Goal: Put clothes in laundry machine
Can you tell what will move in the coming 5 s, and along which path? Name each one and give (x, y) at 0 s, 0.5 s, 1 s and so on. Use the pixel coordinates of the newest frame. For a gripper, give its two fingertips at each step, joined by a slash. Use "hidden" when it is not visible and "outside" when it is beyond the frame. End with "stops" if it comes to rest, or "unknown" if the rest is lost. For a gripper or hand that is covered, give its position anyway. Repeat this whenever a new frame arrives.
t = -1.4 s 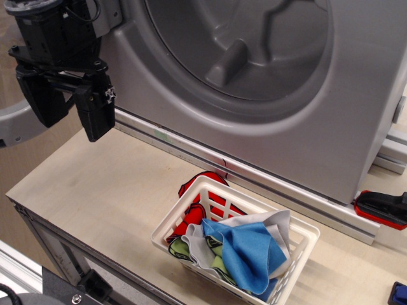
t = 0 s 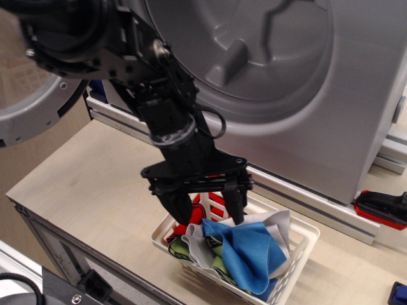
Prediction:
blue cloth: (248, 253) (250, 254) (254, 255) (254, 251) (249, 246) (260, 207) (262, 140) (257, 77) (246, 52) (258, 41) (261, 49)
green sock with black trim: (220, 261) (222, 263) (224, 264) (224, 265) (225, 269) (219, 234) (215, 172) (218, 111) (213, 84) (232, 74) (234, 86)
light gray cloth: (240, 245) (240, 246) (241, 249) (241, 252) stops
black robot gripper: (184, 223)/(238, 223) (200, 241)/(252, 238) (213, 253)/(262, 247) (221, 249)/(257, 244) (229, 240)/(245, 238) (239, 198)/(254, 196) (238, 130)/(254, 128) (231, 69)/(247, 66) (224, 45)/(239, 42) (238, 35)/(252, 32) (238, 36)/(263, 32)

